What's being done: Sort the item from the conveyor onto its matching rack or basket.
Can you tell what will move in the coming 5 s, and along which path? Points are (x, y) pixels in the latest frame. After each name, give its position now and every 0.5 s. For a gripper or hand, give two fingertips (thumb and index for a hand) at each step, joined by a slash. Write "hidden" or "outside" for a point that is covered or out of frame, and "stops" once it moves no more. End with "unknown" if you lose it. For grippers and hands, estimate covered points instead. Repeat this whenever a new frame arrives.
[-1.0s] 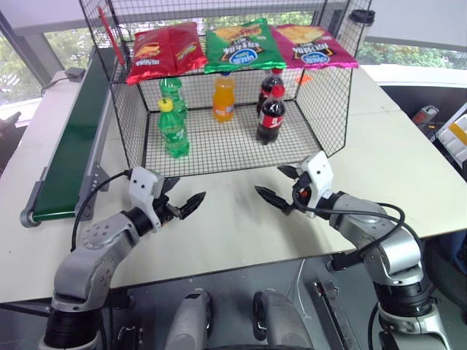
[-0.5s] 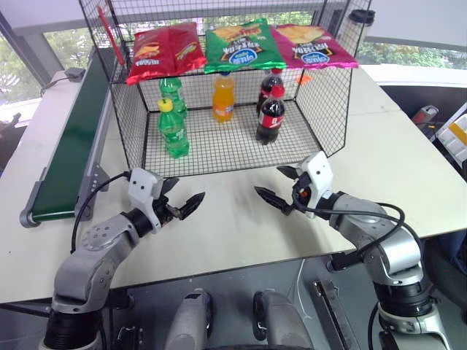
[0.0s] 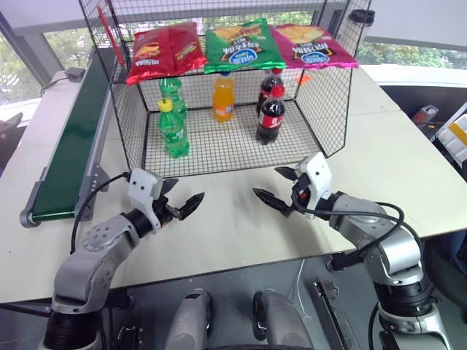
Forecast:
orange soda bottle with blue cap: hidden hidden (85, 45) (84, 60) (76, 76) (58, 101) (47, 131) (36, 143) (28, 150) (37, 154) (107, 161)
left gripper: (179, 179)/(204, 192) (178, 177)/(204, 191) (106, 166)/(141, 172) (45, 183)/(83, 180) (29, 193)/(69, 188) (33, 188)/(72, 187) (26, 185)/(66, 182) (27, 177)/(68, 175) (32, 168)/(72, 169) (53, 160)/(89, 162) (119, 168)/(147, 178)
right gripper: (274, 168)/(252, 188) (274, 168)/(252, 188) (246, 168)/(230, 197) (231, 167)/(219, 200) (231, 165)/(217, 198) (233, 167)/(219, 198) (234, 168)/(221, 200) (235, 168)/(222, 200) (236, 168)/(223, 199) (238, 168)/(224, 199) (233, 159)/(217, 190)
human hand: outside outside (89, 35)/(87, 24) (93, 52)/(90, 42) outside outside outside outside outside outside outside

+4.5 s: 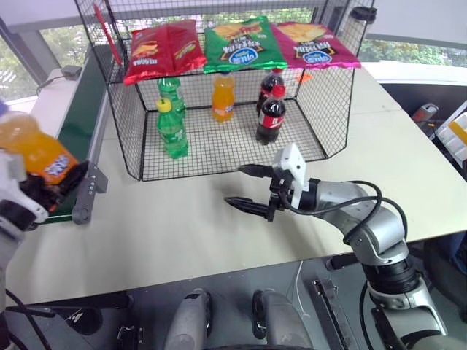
orange soda bottle with blue cap: (37, 154) (107, 161) (176, 167) (221, 169) (223, 168) (225, 167) (230, 156) (234, 135) (236, 124) (234, 126) (233, 128)
left gripper: (53, 160)/(89, 162) (119, 168)/(147, 178) (185, 175)/(204, 195) (227, 177)/(241, 202) (225, 173)/(240, 200) (223, 168)/(239, 198) (210, 159)/(227, 186) (188, 146)/(211, 167) (175, 139)/(202, 156) stops
right gripper: (238, 168)/(224, 199) (233, 159)/(217, 190) (228, 149)/(209, 181) (224, 143)/(204, 174) (225, 144)/(207, 171) (226, 144)/(209, 168) (231, 135)/(215, 155) (237, 116)/(221, 131) (241, 105)/(223, 116) (243, 96)/(220, 112) (247, 98)/(221, 117)

